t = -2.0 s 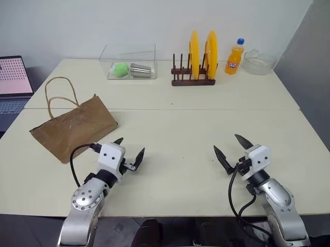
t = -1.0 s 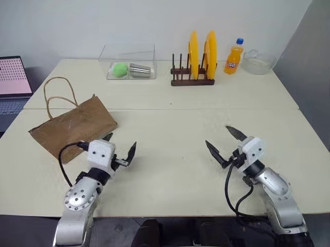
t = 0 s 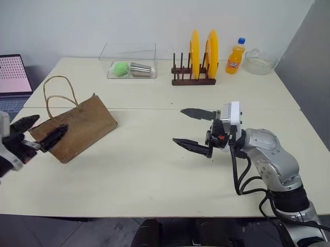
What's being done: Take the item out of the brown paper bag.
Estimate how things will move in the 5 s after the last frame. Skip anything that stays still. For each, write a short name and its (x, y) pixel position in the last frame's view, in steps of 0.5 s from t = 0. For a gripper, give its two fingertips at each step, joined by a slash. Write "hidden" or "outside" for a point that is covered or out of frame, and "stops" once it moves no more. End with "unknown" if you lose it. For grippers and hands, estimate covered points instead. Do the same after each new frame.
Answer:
brown paper bag: (74, 127) (74, 127) (71, 126) (75, 122) (108, 112) (145, 107) (160, 106) (166, 109) stops
left gripper: (40, 115)/(68, 125) (42, 91)/(65, 101) (54, 85)/(60, 91) (70, 77)/(67, 80) (111, 63)/(110, 65) (152, 58)/(152, 61) (173, 57)/(172, 59) (179, 62)/(178, 65) (170, 60)/(176, 74) (141, 76)/(149, 94) (127, 117)/(141, 135)
right gripper: (180, 111)/(173, 139) (180, 109)/(171, 137) (182, 110)/(172, 138) (185, 111)/(174, 140) (193, 115)/(182, 144) (203, 121)/(191, 148) (209, 125)/(196, 151) (212, 126)/(198, 151) (211, 126)/(197, 151) (207, 126)/(194, 149) (199, 85)/(197, 87)

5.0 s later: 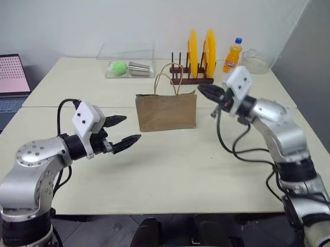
brown paper bag: (165, 110) (165, 110) (164, 115) (166, 129) (170, 142) (171, 144) (171, 144) (171, 144) (172, 143) (174, 139) (173, 135)
left gripper: (127, 117)/(141, 135) (133, 129)/(149, 146) (124, 132)/(142, 150) (126, 130)/(145, 151) (144, 140)/(151, 171) (161, 154)/(156, 184) (175, 165)/(162, 191) (186, 166)/(171, 190) (188, 167)/(179, 181) (187, 162)/(186, 164) (185, 148)/(184, 151)
right gripper: (199, 85)/(197, 87) (180, 79)/(179, 82) (177, 97)/(176, 99) (175, 125)/(175, 127) (189, 143)/(189, 145) (199, 158)/(197, 168) (206, 166)/(203, 186) (212, 174)/(207, 194) (213, 177)/(208, 198) (208, 179)/(205, 202) (182, 160)/(180, 180)

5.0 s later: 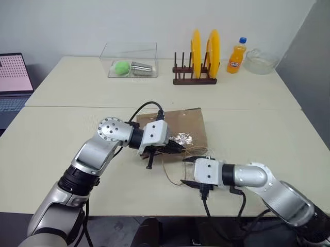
brown paper bag: (173, 135) (173, 135) (172, 134) (173, 133) (172, 129) (172, 128) stops
left gripper: (185, 148)/(184, 151) (185, 147)/(184, 150) (183, 145)/(182, 148) (185, 132)/(184, 134) (181, 102)/(180, 105) (181, 89)/(180, 92) (186, 97)/(185, 100) (184, 94)/(183, 97) (182, 87)/(181, 89) (182, 83)/(182, 86) (184, 83)/(184, 86)
right gripper: (182, 160)/(180, 180) (178, 160)/(177, 181) (173, 167)/(174, 187) (170, 176)/(170, 182) (170, 178)/(170, 180) (171, 179)/(171, 181) (193, 171)/(193, 186) (172, 124)/(173, 139) (167, 126)/(167, 141) (167, 124)/(168, 140) (169, 126)/(170, 139)

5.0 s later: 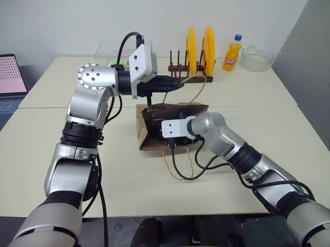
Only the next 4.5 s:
brown paper bag: (171, 126) (169, 126) (166, 126) (166, 122) (165, 123) (165, 123) (165, 120) (165, 118) (165, 116) (168, 115)
cola bottle with red label: (171, 132) (168, 129) (164, 127) (191, 128) (225, 130) (244, 131) (242, 133) (241, 134) stops
left gripper: (184, 83)/(184, 86) (182, 85)/(181, 88) (178, 89)/(177, 91) (178, 90)/(177, 93) (179, 92)/(178, 94) (179, 91)/(178, 95) (175, 82)/(176, 94) (171, 73)/(174, 93) (154, 71)/(162, 95) (107, 112)/(130, 122)
right gripper: (169, 126)/(170, 139) (170, 122)/(171, 137) (171, 118)/(173, 134) (201, 120)/(200, 136) (234, 125)/(230, 138) (251, 126)/(244, 138) (235, 118)/(224, 133) (220, 111)/(204, 129) (214, 106)/(195, 125) (227, 111)/(205, 128)

